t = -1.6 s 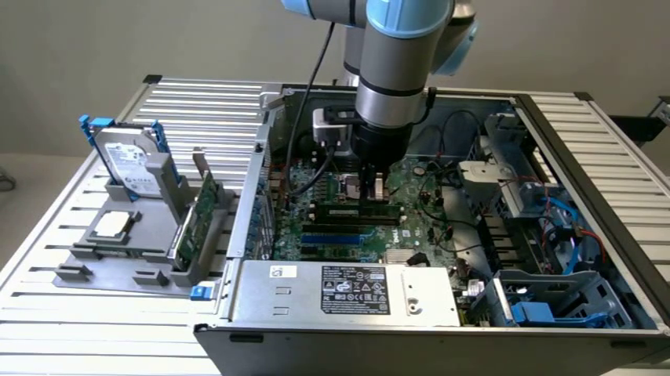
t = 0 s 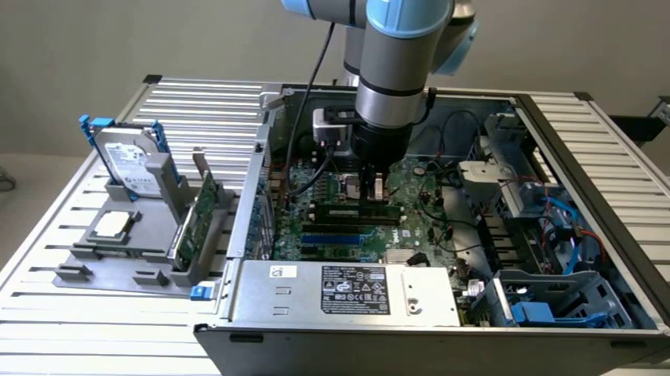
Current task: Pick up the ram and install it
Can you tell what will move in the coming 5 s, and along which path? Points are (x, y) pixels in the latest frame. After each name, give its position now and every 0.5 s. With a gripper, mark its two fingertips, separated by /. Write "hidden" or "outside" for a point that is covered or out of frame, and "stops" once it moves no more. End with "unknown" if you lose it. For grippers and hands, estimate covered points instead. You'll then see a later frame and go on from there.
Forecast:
gripper: (362, 211)/(362, 213) (362, 212)/(362, 214) (363, 212)/(363, 214) (363, 212)/(363, 214) (363, 213)/(363, 215) (362, 213)/(363, 215) (362, 209)/(363, 218) (362, 200)/(364, 214) (361, 193)/(363, 205) (361, 194)/(362, 198) (361, 196)/(361, 196)

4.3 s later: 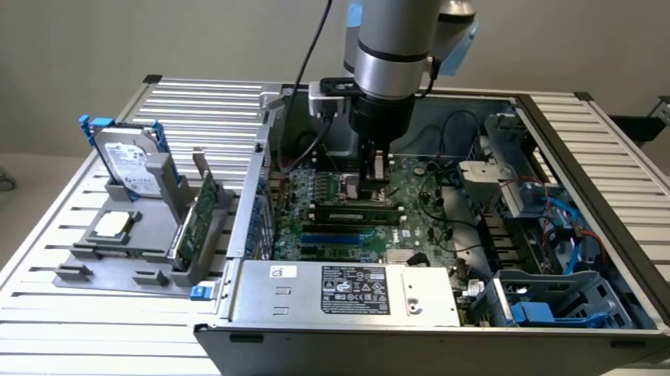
gripper: (361, 193)/(362, 199) (361, 196)/(361, 196) (361, 196)/(361, 196) (361, 196)/(361, 196) (361, 196)/(361, 196) (360, 196)/(360, 196) (358, 197)/(358, 197) (354, 199)/(354, 199) (353, 203)/(353, 203) stops

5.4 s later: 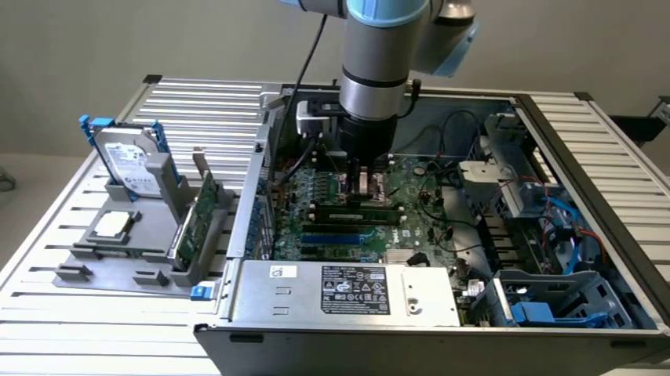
gripper: (350, 207)/(350, 207) (349, 209)/(349, 209) (349, 210)/(349, 210) (350, 207)/(350, 208) (353, 203)/(353, 203) (359, 200)/(359, 200) (363, 199)/(363, 199) stops

